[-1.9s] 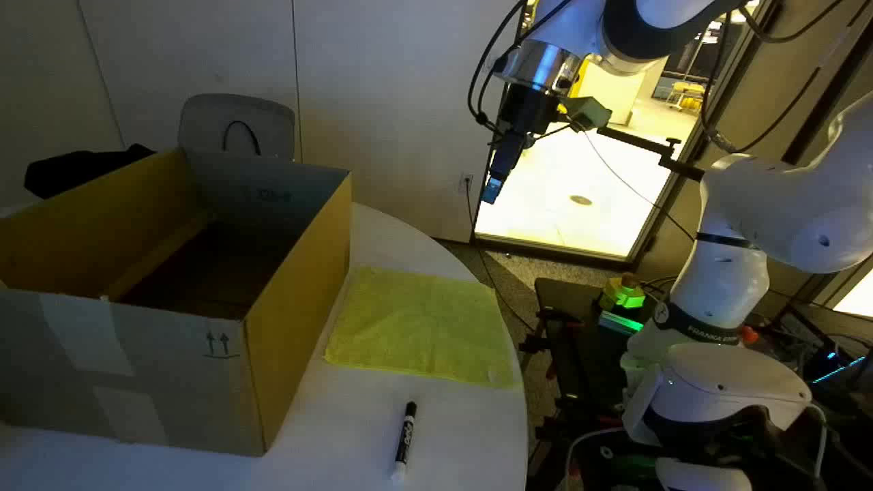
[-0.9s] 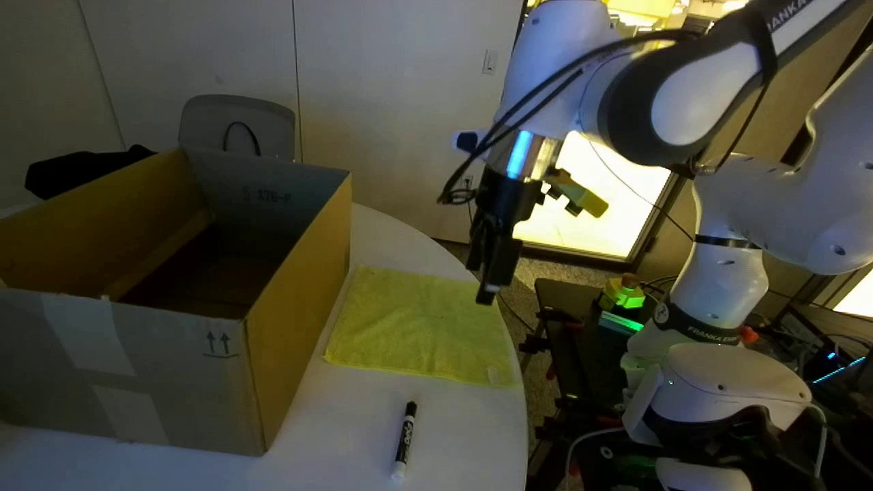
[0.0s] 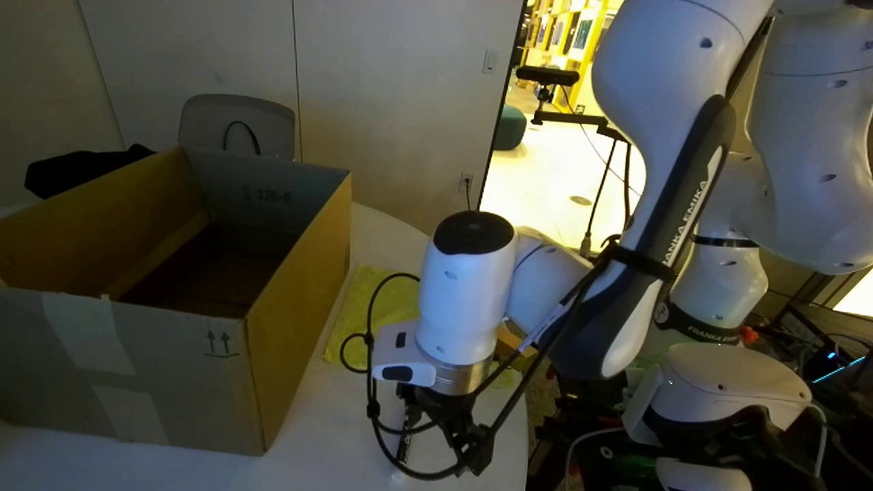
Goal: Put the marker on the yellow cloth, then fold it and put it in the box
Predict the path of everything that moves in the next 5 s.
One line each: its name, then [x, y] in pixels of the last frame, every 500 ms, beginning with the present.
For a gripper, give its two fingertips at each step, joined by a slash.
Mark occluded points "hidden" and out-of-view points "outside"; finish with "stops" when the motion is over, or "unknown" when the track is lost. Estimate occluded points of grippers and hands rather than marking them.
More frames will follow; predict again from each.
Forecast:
black and white marker: [404, 442] [404, 442] [403, 442] [402, 442] [400, 434] [403, 409] [419, 352] [426, 318] stops
gripper: [415, 423]/[459, 468] [393, 431]/[439, 467] [385, 429]/[431, 462] [387, 434]/[411, 452] [389, 434]/[399, 442] [395, 413]/[402, 421] [416, 348]/[420, 356] [423, 313]/[423, 320] [428, 311]/[424, 316] [433, 317]/[429, 322] [433, 313]/[423, 325]

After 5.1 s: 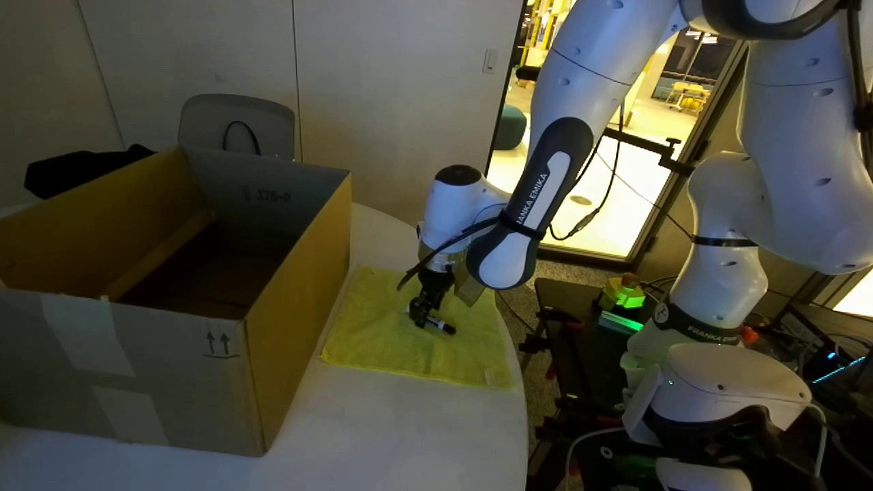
yellow cloth: [417, 327] [417, 327] [417, 327] [417, 327] [417, 328] [413, 331] [412, 330] [413, 325] [417, 317] [422, 309] [428, 304]
gripper: [434, 308]/[420, 325] [430, 302]/[412, 329] [434, 343]/[421, 377] [437, 355]/[428, 392] [434, 355]/[426, 392] [427, 363]/[422, 383] [425, 362]/[421, 377] [426, 354]/[424, 358] [428, 319]/[426, 322] [438, 295]/[436, 298] [454, 288]/[450, 290]

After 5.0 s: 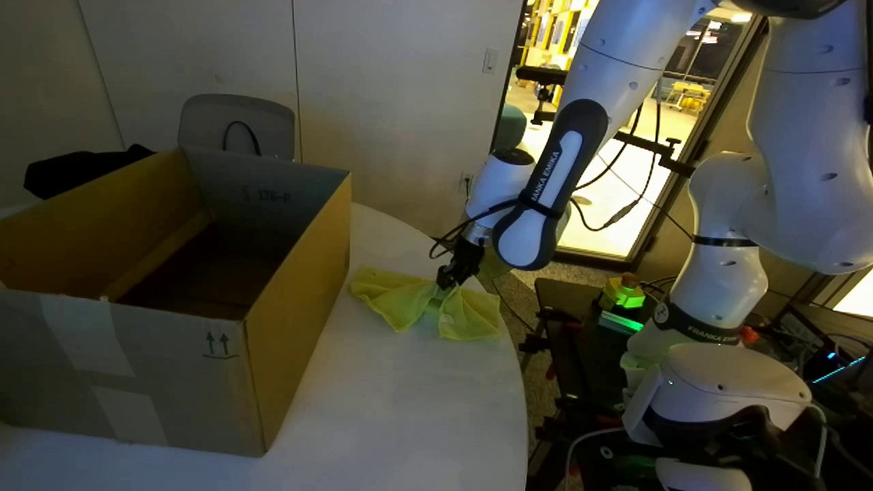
gripper: [454, 288]/[450, 290] [466, 291]/[453, 296] [476, 284]/[449, 296] [492, 283]/[464, 295] [494, 286]/[466, 297] [492, 293]/[465, 304] [492, 300]/[466, 312] [484, 285]/[460, 297] [485, 273]/[462, 284] [499, 282]/[475, 293] [508, 294]/[487, 309]

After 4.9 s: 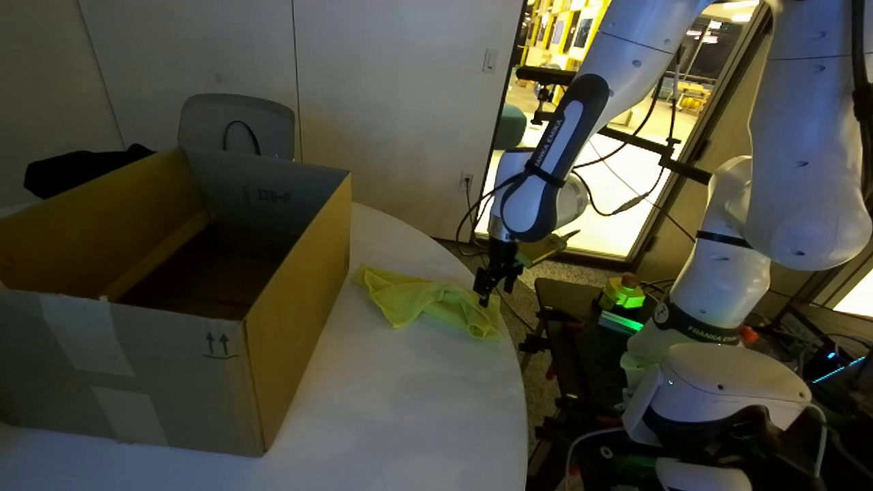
yellow cloth: [431, 303] [431, 303] [431, 303] [431, 303] [431, 303] [432, 301] [422, 301] [412, 300] [402, 300] [383, 306] [382, 317]
gripper: [506, 291]/[484, 305] [510, 299]/[490, 314] [502, 297]/[482, 311] [495, 300]/[478, 311] [494, 301]/[478, 311] [493, 300]/[487, 305] [483, 295]/[481, 296] [457, 286]/[456, 287] [436, 284]/[434, 286] [401, 278]/[400, 279] [389, 290]/[385, 294]

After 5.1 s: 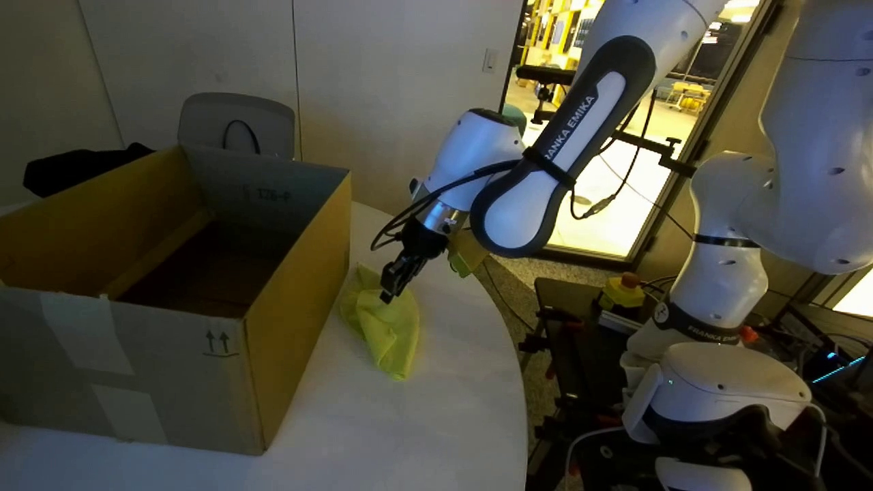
yellow cloth: [383, 321] [383, 321] [383, 321] [383, 321] [382, 320] [378, 317] [374, 315] [368, 310] [367, 305] [368, 302] [372, 293]
gripper: [394, 294]/[385, 301] [408, 289]/[386, 307] [420, 293]/[411, 321] [438, 286]/[440, 315] [419, 282]/[427, 311] [404, 296]/[414, 324] [386, 299]/[392, 326] [378, 299]/[383, 324] [378, 308]/[380, 318] [380, 315]/[381, 317] [385, 291]/[386, 294]

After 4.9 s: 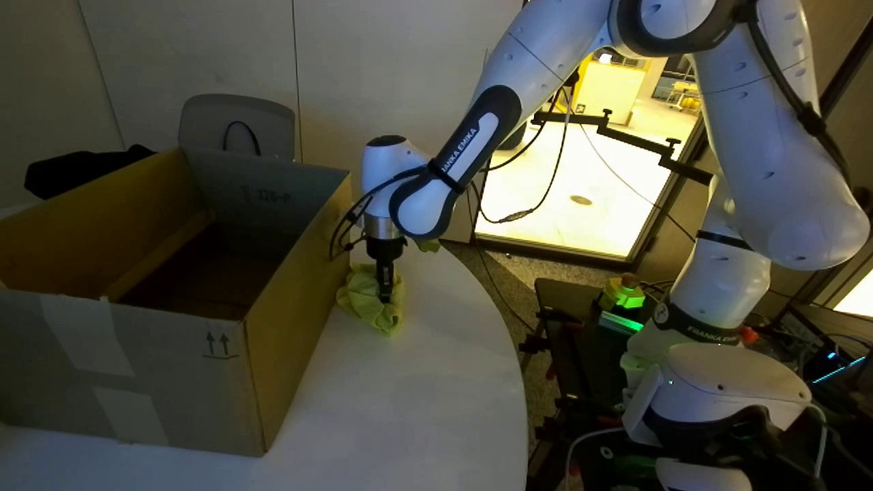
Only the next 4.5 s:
yellow cloth: [371, 297] [377, 265] [367, 243] [335, 207] [302, 171] [276, 171] [260, 244] [247, 301] stops
gripper: [384, 297]/[385, 300] [389, 252]/[388, 255] [379, 223]/[378, 225] [363, 161]/[361, 163] [325, 114]/[322, 115] [259, 131]/[255, 131] [222, 157]/[210, 160] [261, 182]/[238, 197] [337, 164]/[320, 175] [425, 174]/[421, 185]

